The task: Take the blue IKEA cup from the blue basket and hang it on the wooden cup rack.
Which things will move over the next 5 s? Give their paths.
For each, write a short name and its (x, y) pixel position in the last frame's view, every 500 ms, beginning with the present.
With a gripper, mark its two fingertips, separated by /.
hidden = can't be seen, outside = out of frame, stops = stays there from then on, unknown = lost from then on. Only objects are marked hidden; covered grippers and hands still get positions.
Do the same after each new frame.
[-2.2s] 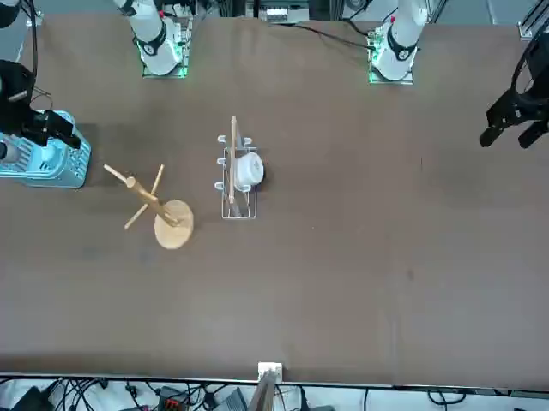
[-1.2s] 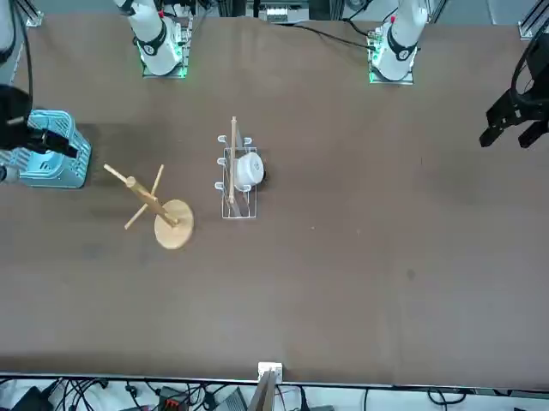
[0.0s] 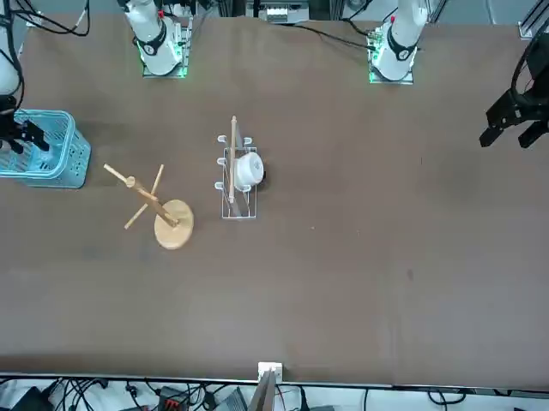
left gripper: (48, 148)/(21, 152) (58, 156)/(33, 160) (60, 156)/(40, 163) (60, 154)/(42, 161) (61, 153)/(43, 160) (61, 151)/(43, 158) (61, 150)/(43, 157) (61, 150)/(42, 157) (61, 150)/(42, 157) (62, 149)/(44, 156) (56, 148)/(37, 156)

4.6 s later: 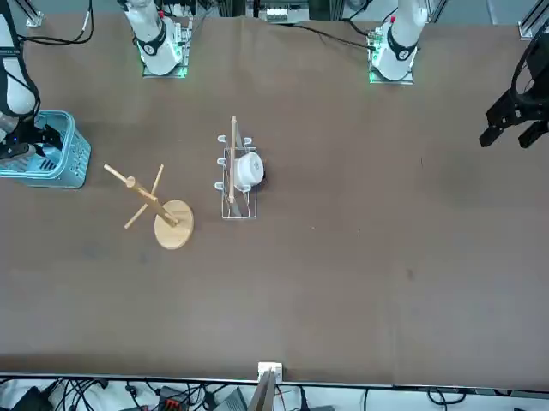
light blue cup: (47, 154) (43, 154) (38, 154) (24, 148) (22, 141) (38, 141) (58, 151) (75, 163) (93, 174) (106, 179) (110, 180)
left gripper: (62, 149)/(45, 156) (54, 147)/(34, 155) (46, 145)/(23, 155) (30, 137)/(6, 149) (24, 127)/(5, 147) (37, 125)/(23, 151) (55, 133)/(44, 162) (73, 146)/(63, 175) (92, 159)/(82, 187) (104, 166)/(94, 194) (102, 168)/(91, 197)

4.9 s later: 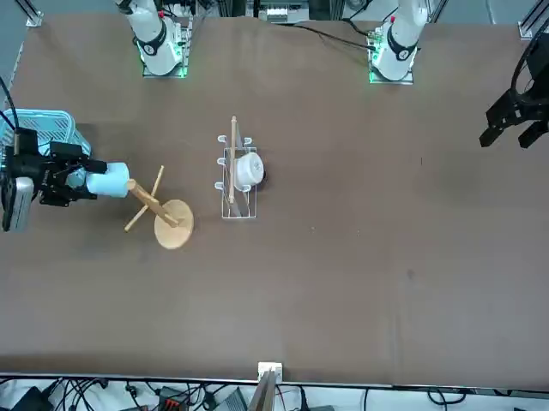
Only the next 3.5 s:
left gripper: (106, 168)/(97, 197) (90, 170)/(75, 198) (88, 164)/(60, 182) (85, 162)/(71, 171) (84, 161)/(78, 164) (84, 154)/(77, 157) stops

